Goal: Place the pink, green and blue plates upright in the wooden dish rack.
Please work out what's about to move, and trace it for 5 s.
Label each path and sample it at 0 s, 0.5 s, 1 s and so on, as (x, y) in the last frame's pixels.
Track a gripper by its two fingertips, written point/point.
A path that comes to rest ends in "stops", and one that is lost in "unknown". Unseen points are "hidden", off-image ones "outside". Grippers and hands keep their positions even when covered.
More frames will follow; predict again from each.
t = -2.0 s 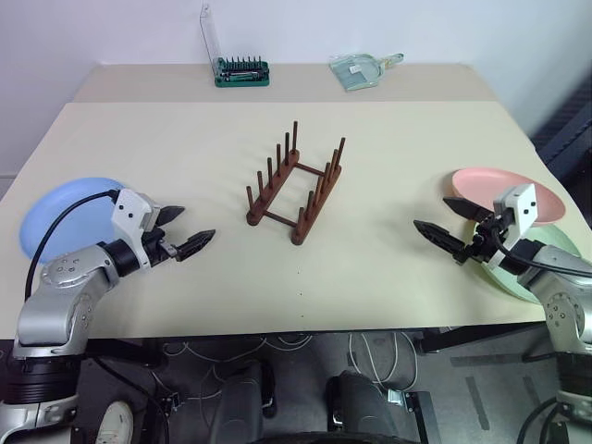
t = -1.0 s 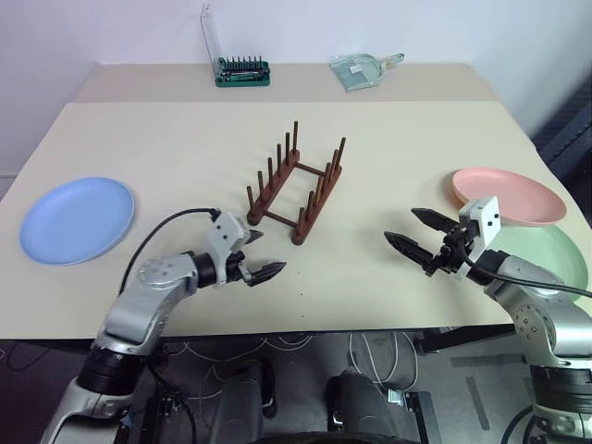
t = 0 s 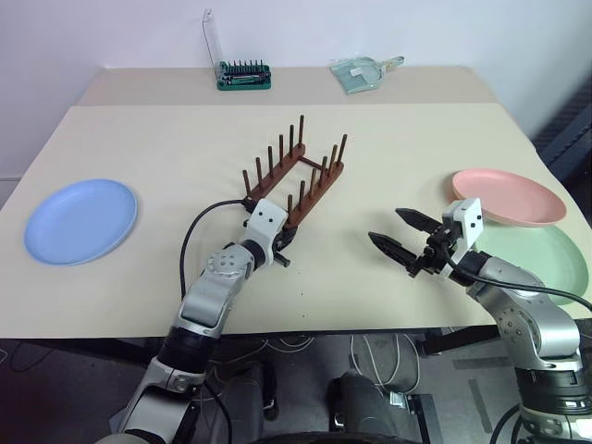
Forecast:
wooden dish rack: (295, 178) (331, 191) (345, 204) (345, 201) (344, 197) (342, 188) stops
pink plate: (509, 196) (509, 196) (509, 196) (509, 196) (509, 196) (509, 196) (509, 196) (509, 196) (506, 191) (503, 186) (488, 124)
left gripper: (282, 215)/(297, 227) (295, 228)/(302, 241) (299, 227)/(305, 249) (298, 231)/(303, 244) (298, 235)/(300, 240) (293, 222)/(295, 225) (289, 216)/(290, 218) (290, 246)/(291, 249) (293, 250)/(294, 253) (296, 254)/(298, 257) (300, 250)/(302, 253)
right gripper: (395, 209)/(368, 232) (396, 236)/(370, 260) (402, 239)/(375, 263) (395, 233)/(378, 248) (387, 228)/(382, 232) (385, 218)/(382, 221) (386, 217)/(383, 220) (448, 200)/(424, 221) (452, 195)/(437, 210) (456, 190)/(451, 199) (460, 134)/(449, 141)

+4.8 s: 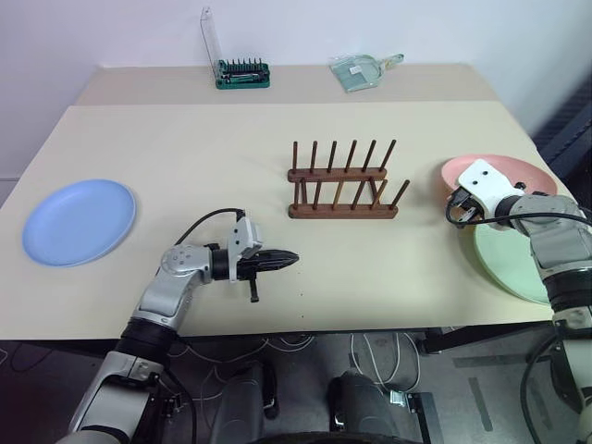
pink plate: (500, 181) (472, 39) (416, 99) (413, 114) (410, 130) (403, 149) stops
green plate: (531, 258) (531, 258) (531, 258) (531, 258) (531, 258) (531, 258) (531, 258) (537, 243) (544, 224) (564, 130) (425, 46)
left gripper: (298, 255)/(300, 258) (303, 242)/(305, 245) (304, 232)/(306, 235) (304, 222)/(306, 224) (304, 211)/(306, 214) (302, 212)/(304, 214) (296, 222)/(298, 225) (300, 228)/(302, 231) (307, 231)/(308, 235) (313, 233)/(314, 237) (306, 226)/(308, 230)
right gripper: (455, 186)/(453, 192) (467, 56)/(442, 63) (424, 76)/(425, 82) (423, 84)/(424, 90) (422, 92)/(423, 98) (422, 94)/(422, 100) (506, 123)/(476, 131) (522, 157)/(495, 165) (516, 188)/(503, 197) (524, 154)/(518, 160) (416, 36)/(418, 44)

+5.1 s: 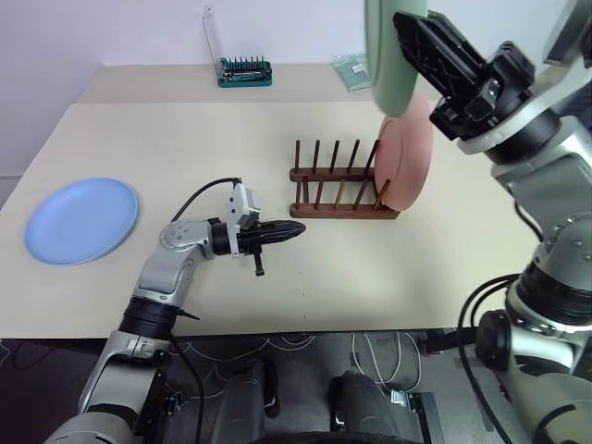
pink plate: (401, 153) (401, 153) (401, 153) (411, 154) (422, 154) stops
green plate: (397, 30) (381, 69) (365, 109) (358, 138) (357, 151) stops
blue plate: (79, 222) (79, 222) (79, 222) (79, 222) (78, 222) (74, 224) (70, 225) (67, 225) (105, 178) (189, 94) (253, 88)
left gripper: (304, 225)/(306, 228) (300, 221)/(302, 225) (295, 218)/(297, 221) (293, 216)/(295, 219) (267, 213)/(269, 217) (133, 195)/(139, 208) (0, 178)/(9, 198) (19, 242)/(22, 253) (53, 191)/(57, 199) (126, 85)/(131, 93) (188, 64)/(194, 71)
right gripper: (395, 13)/(398, 20) (380, 52)/(383, 59) (366, 91)/(368, 97) (357, 105)/(360, 111) (349, 106)/(350, 116) (322, 118)/(314, 152) (295, 130)/(278, 188) (287, 155)/(273, 209) (288, 158)/(273, 211) (284, 129)/(270, 186) (274, 131)/(267, 179)

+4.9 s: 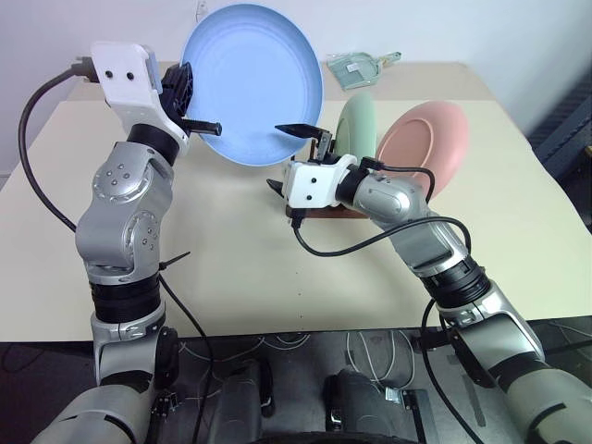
green plate: (354, 151) (356, 151) (353, 151) (352, 151) (353, 150) (354, 150) (361, 153) (369, 156) (371, 158) (373, 158) (364, 155)
blue plate: (251, 85) (263, 100) (265, 100) (270, 34) (284, 58) (300, 107) (303, 129) (305, 140) (306, 149) stops
left gripper: (188, 63)/(191, 71) (189, 68)/(204, 71) (98, 34)/(131, 18) (173, 169)/(204, 185) (213, 207)/(241, 234) (230, 209)/(254, 238) (234, 208)/(258, 238) (234, 207)/(258, 238) (237, 208)/(260, 240) (254, 210)/(273, 244) (251, 208)/(271, 241)
right gripper: (275, 127)/(266, 180) (272, 151)/(272, 172) (269, 158)/(272, 168) (281, 95)/(263, 102) (289, 96)/(276, 101) (295, 116)/(294, 122) (321, 114)/(316, 124) (362, 102)/(347, 118) (401, 120)/(390, 131) (405, 171)/(402, 176) (390, 171)/(388, 175)

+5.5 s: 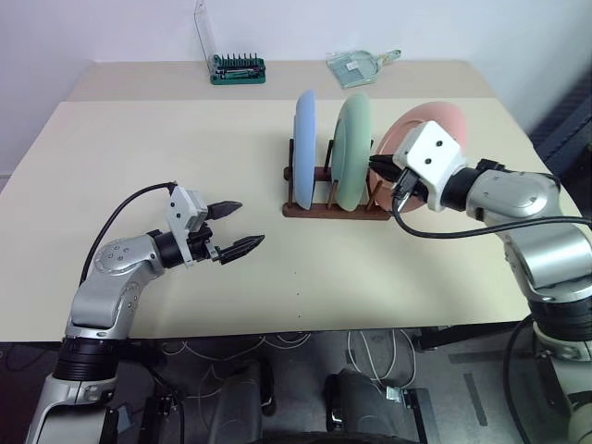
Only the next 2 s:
pink plate: (418, 157) (414, 156) (409, 155) (399, 157) (395, 157)
left gripper: (243, 203)/(265, 236) (245, 204)/(267, 236) (248, 204)/(269, 237) (246, 204)/(268, 235) (207, 204)/(232, 231)
right gripper: (370, 157)/(368, 162) (411, 144)/(409, 149) (438, 148)/(437, 152) (439, 164)/(437, 167) (465, 201)/(461, 204)

